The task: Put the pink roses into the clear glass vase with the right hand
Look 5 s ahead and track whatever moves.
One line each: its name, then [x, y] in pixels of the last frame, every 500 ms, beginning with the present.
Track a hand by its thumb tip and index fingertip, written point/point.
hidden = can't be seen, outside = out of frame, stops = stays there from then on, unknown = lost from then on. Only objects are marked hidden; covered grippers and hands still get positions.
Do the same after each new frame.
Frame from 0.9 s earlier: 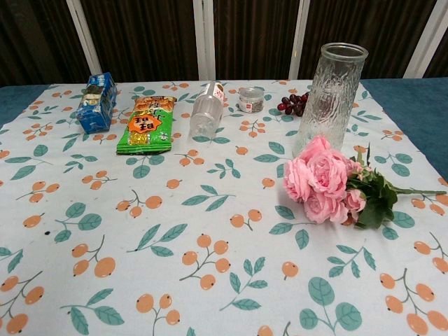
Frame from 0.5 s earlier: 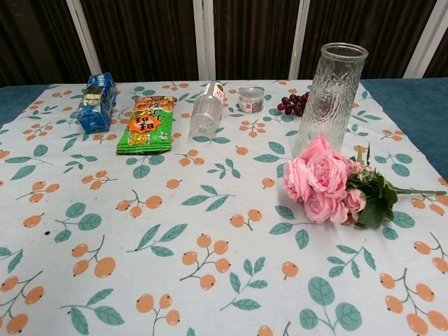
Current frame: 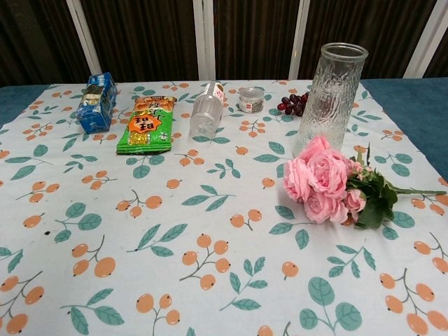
pink rose bouquet: [346, 185] [346, 185] [345, 184] [344, 178] [358, 161] [412, 18] hidden [356, 7] [349, 8] stops
robot hand with orange fingertips: outside [440, 213]/[399, 129] [398, 218]/[363, 144] [369, 216]/[350, 157] [374, 198]/[363, 147] [428, 62]/[416, 18] outside outside outside outside outside

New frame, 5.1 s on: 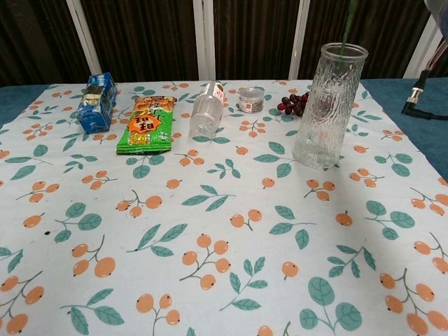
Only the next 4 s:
pink rose bouquet: [352, 8] [354, 13] [356, 16] [356, 18] [357, 20] [356, 22] [361, 27] stops
robot hand with orange fingertips: outside outside [335, 8]/[349, 3] [328, 22]/[343, 13] [328, 27]/[344, 17] [323, 47]/[342, 25] [347, 76]/[365, 31] [392, 106]/[402, 39] outside

